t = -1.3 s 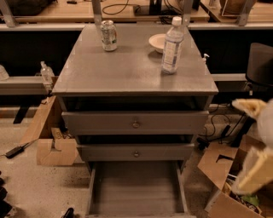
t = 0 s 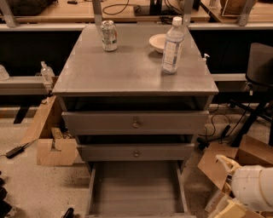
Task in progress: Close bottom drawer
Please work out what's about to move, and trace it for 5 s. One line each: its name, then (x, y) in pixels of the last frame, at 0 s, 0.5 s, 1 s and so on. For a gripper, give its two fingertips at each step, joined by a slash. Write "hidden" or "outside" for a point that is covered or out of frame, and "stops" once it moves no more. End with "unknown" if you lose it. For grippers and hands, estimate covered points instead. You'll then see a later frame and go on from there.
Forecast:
white gripper with yellow fingers: (217, 157)/(209, 216) (204, 169)/(198, 216) (192, 181)/(187, 216) (190, 185)/(185, 216) (182, 200)/(180, 216) (174, 212)/(175, 216) outside outside outside outside outside

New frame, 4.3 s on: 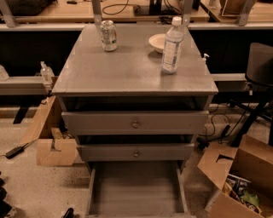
gray wooden drawer with round knob: (136, 191) (136, 190) (136, 189) (136, 186) (136, 183) (136, 179) (136, 174) (136, 172) (136, 169) (136, 168) (136, 165)
white gripper with yellow fingers: outside outside outside (163, 216)/(163, 216) (159, 216)/(159, 216) (157, 211)/(157, 214) (153, 201)/(153, 203) (153, 200)/(153, 203) (151, 196)/(151, 198) (150, 192)/(150, 194) (151, 187)/(151, 189)

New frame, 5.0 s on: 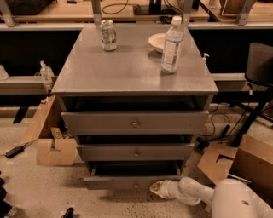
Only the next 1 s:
white gripper with yellow fingers: (151, 187)/(151, 189) (151, 186)/(151, 188) (153, 182)/(153, 185)

